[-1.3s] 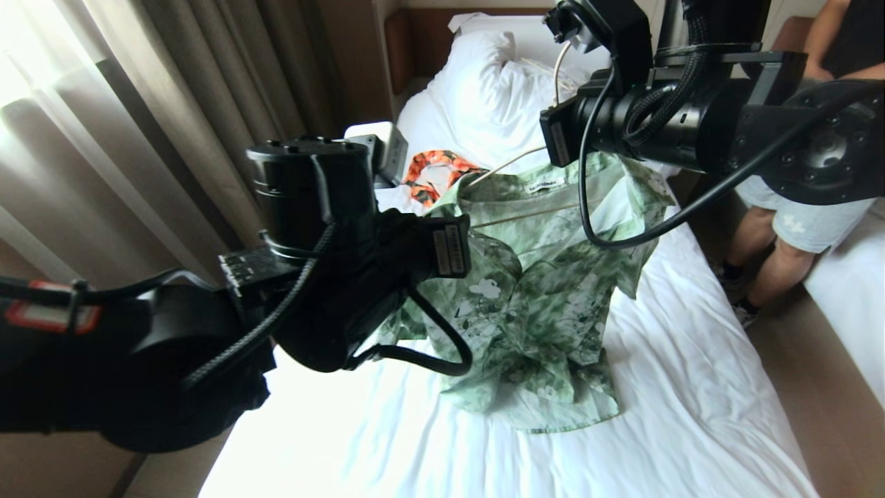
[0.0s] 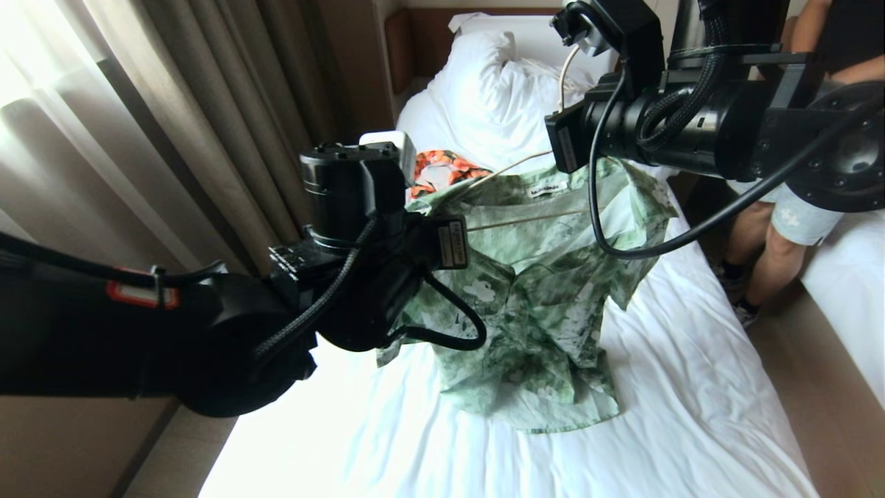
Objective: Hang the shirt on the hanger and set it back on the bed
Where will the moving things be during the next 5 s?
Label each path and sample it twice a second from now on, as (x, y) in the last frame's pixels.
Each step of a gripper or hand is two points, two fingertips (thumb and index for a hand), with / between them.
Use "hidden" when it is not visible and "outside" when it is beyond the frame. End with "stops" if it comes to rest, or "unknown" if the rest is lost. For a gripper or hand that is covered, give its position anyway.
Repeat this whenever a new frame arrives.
green patterned shirt: (527, 282) (536, 296) (545, 309) (551, 326) (548, 349) (546, 360) stops
thin wire hanger: (546, 185) (534, 196) (522, 207) (518, 231) (529, 280) (541, 323) (545, 352) (539, 369) stops
human hand on the left: (838, 86)/(832, 97) (853, 94)/(845, 108) (868, 101)/(858, 119) (875, 111)/(863, 129) (864, 125)/(850, 140) (858, 133)/(843, 146) (839, 130)/(822, 146) (792, 127)/(771, 146) (727, 162)/(712, 176) (667, 195)/(659, 204) (678, 201)/(671, 207)
human hand on the right: outside outside outside outside outside (833, 124)/(835, 140) (832, 138)/(835, 154) (831, 170)/(837, 184) outside outside (870, 245)/(873, 259)
robot's left gripper: (436, 220)/(437, 220) (355, 242)/(356, 242) (349, 251)/(360, 251) (327, 276)/(367, 277) (292, 319)/(294, 319) (278, 335)/(280, 335) (264, 342)/(265, 342) (239, 338)/(240, 338) (163, 342)/(165, 341) outside outside
robot's right gripper: (552, 117)/(554, 116) (552, 118)/(555, 117) (542, 123)/(544, 122) (532, 147)/(534, 146) (530, 208)/(532, 208) (564, 284)/(566, 283) (555, 306)/(556, 305) (550, 330)/(573, 315) (582, 319)/(591, 313) (721, 269)/(723, 269) outside

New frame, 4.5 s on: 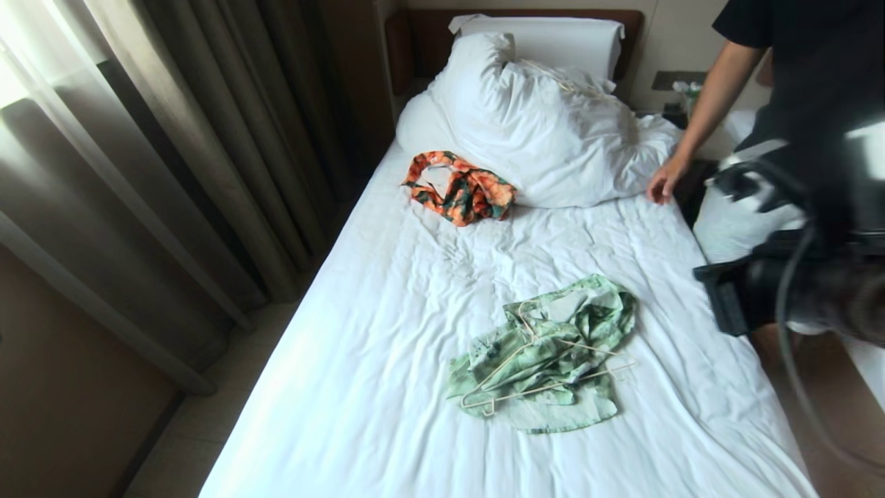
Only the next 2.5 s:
human hand on the left: (666, 195)/(658, 203) (677, 201)/(670, 207) (690, 199)/(683, 204) (693, 198)/(687, 204) (720, 201)/(711, 209) (789, 219)/(777, 224)
robot's right gripper: (701, 272)/(703, 272) outside outside outside outside outside

